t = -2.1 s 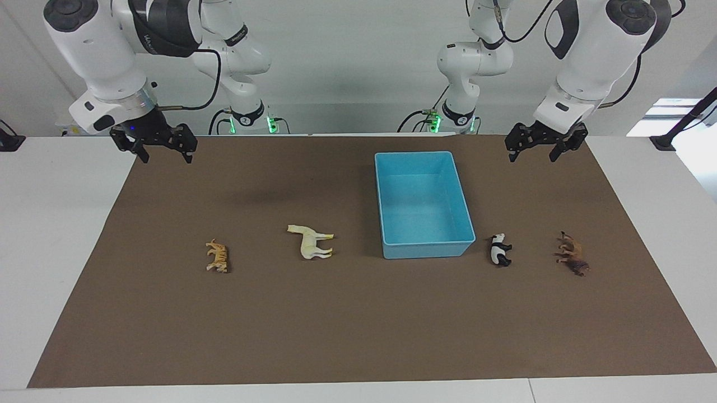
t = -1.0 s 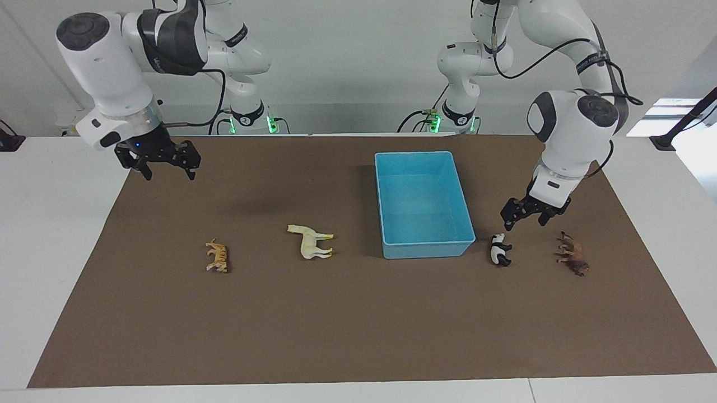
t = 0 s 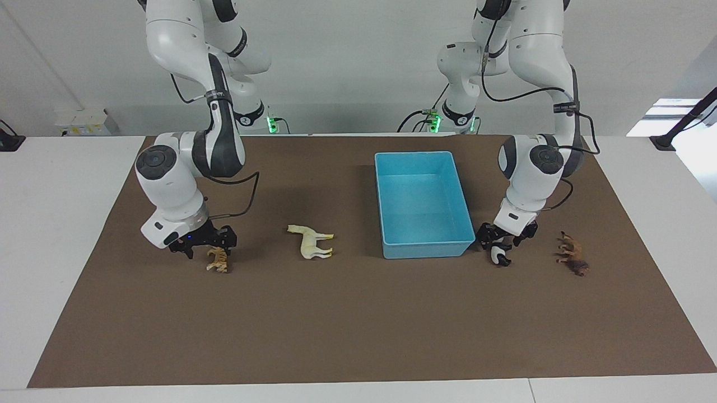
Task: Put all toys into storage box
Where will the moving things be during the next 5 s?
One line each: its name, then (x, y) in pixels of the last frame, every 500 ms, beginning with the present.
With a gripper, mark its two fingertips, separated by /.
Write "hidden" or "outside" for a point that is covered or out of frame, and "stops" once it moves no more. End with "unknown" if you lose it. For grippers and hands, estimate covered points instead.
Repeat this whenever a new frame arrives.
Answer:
orange toy tiger: (218, 256) (218, 256) (218, 256) (219, 257) (221, 257) (223, 254) (238, 219) (323, 191) (414, 179) (426, 192) (431, 195)
toy panda: (500, 251) (500, 251) (500, 251) (504, 252) (487, 237) (445, 206) (417, 203) stops
robot's left gripper: (487, 249)/(515, 245) (487, 252)/(516, 249) (488, 253)/(514, 250) (495, 254)/(512, 251) (507, 235)/(525, 231) (437, 204)/(455, 197) (458, 207)/(487, 195) (557, 235)/(585, 226) (571, 266)/(598, 257) (575, 272)/(601, 263) (575, 268)/(592, 261)
robot's right gripper: (193, 258)/(228, 255) (198, 265)/(232, 262) (201, 263)/(233, 260) (205, 265)/(233, 263) (210, 265)/(230, 264) (213, 260)/(234, 257) (225, 227)/(248, 224) (351, 183)/(373, 179) (415, 181)/(433, 176) (403, 178)/(434, 176) (347, 209)/(380, 215)

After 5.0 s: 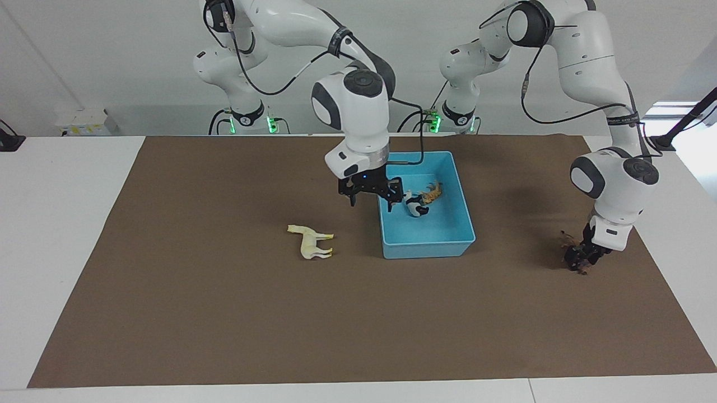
cream toy horse: (310, 242) (310, 242) (310, 242) (311, 242) (310, 241) (318, 233) (384, 184) (403, 191) (394, 190) stops
brown toy lion: (574, 253) (570, 250) (529, 204) (449, 201) (424, 201) stops
robot's left gripper: (574, 268)/(593, 261) (569, 264)/(581, 260) (528, 222)/(538, 214) (425, 214)/(435, 205) (435, 209)/(455, 191) (498, 183)/(525, 171) (511, 162)/(544, 157) (516, 160)/(551, 159) (513, 167)/(548, 166) stops
robot's right gripper: (352, 206)/(385, 212) (303, 234)/(335, 239) (293, 239)/(323, 241) (291, 241)/(321, 240) (298, 243)/(314, 243) (304, 235)/(319, 235) (391, 177)/(407, 175) (396, 185)/(417, 183) (369, 180)/(403, 183) (252, 222)/(290, 218) (196, 205)/(235, 203)

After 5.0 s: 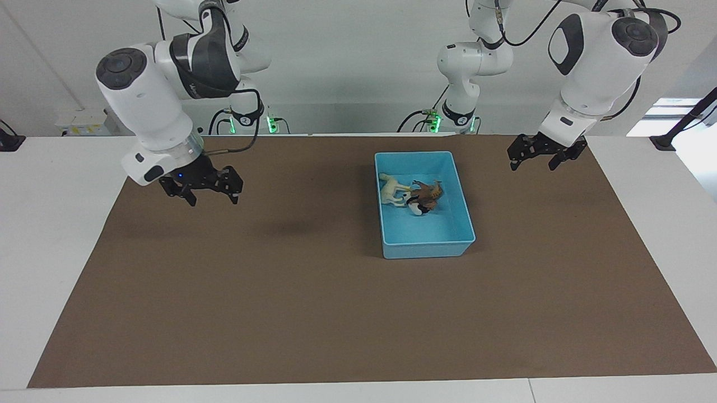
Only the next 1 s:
robot's right gripper: (194, 202)/(233, 200) (160, 166)/(200, 164) (161, 162)/(201, 162)

